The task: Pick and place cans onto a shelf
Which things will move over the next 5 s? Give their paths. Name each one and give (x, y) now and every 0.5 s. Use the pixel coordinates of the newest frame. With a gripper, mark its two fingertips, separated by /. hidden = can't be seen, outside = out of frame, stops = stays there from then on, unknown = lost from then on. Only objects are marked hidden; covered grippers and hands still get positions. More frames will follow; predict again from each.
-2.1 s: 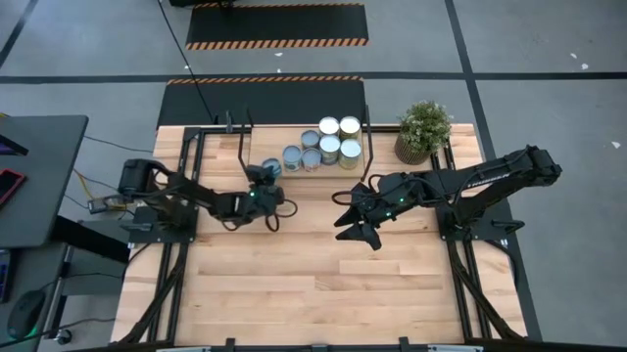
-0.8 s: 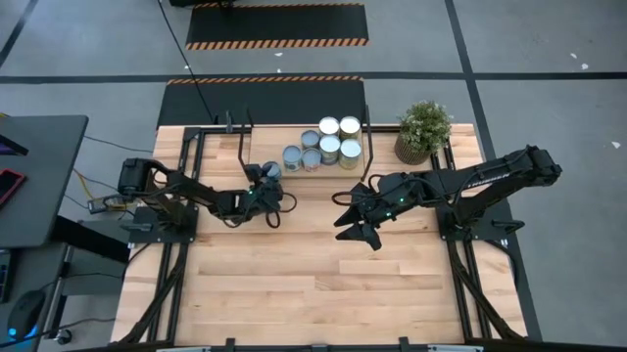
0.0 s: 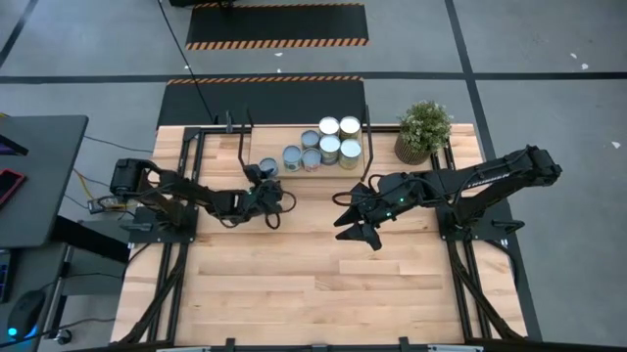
robot's left gripper: (273, 168)/(279, 180) (273, 164)/(276, 175) (268, 160)/(269, 170) (271, 154)/(274, 165) (269, 154)/(272, 165) (264, 167)/(267, 173) (268, 162)/(275, 176) (273, 163)/(277, 177) (271, 166)/(273, 176) (270, 166)/(271, 172) (269, 168)/(269, 168)
robot's right gripper: (336, 239)/(334, 226) (336, 239)/(335, 227) (337, 241)/(335, 229) (339, 243)/(336, 230) (355, 234)/(353, 220) (362, 233)/(360, 219) (368, 230)/(365, 216) stops

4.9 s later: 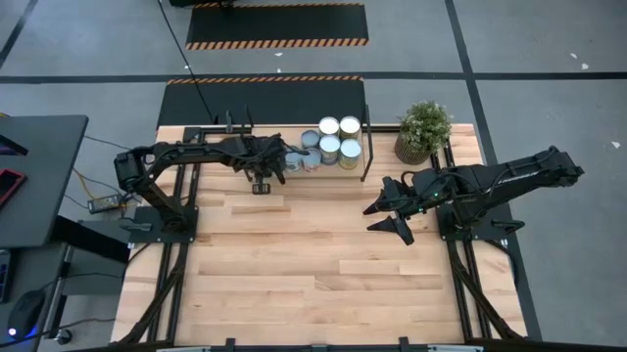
robot's left gripper: (270, 168)/(270, 169) (267, 172)/(267, 172) (264, 172)/(264, 172) (263, 170)/(263, 172) (264, 165)/(261, 174) (267, 162)/(266, 170) (268, 161)/(266, 169) (277, 187)/(276, 196) (265, 203)/(264, 212) (256, 202)/(255, 211) (251, 202)/(250, 210)
robot's right gripper: (367, 229)/(364, 215) (366, 229)/(362, 214) (366, 231)/(362, 216) (366, 230)/(361, 216) (366, 230)/(361, 216) (366, 230)/(361, 216) (366, 230)/(361, 216) (365, 231)/(361, 216) (366, 225)/(363, 210) (376, 216)/(374, 202) (387, 210)/(383, 195)

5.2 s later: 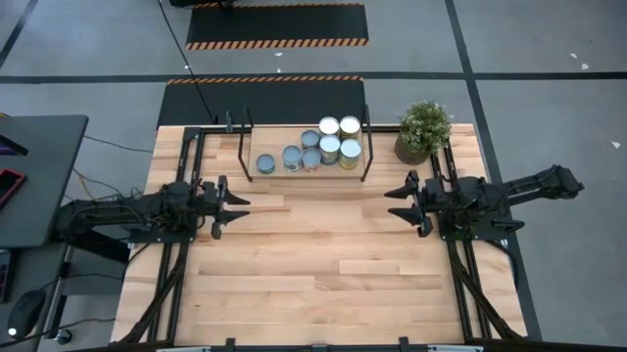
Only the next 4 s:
robot's left gripper: (251, 203)/(250, 212) (251, 199)/(251, 208) (249, 194)/(249, 198) (250, 203)/(250, 203) stops
robot's right gripper: (388, 209)/(384, 194) (384, 206)/(383, 192) (385, 182)/(388, 171) stops

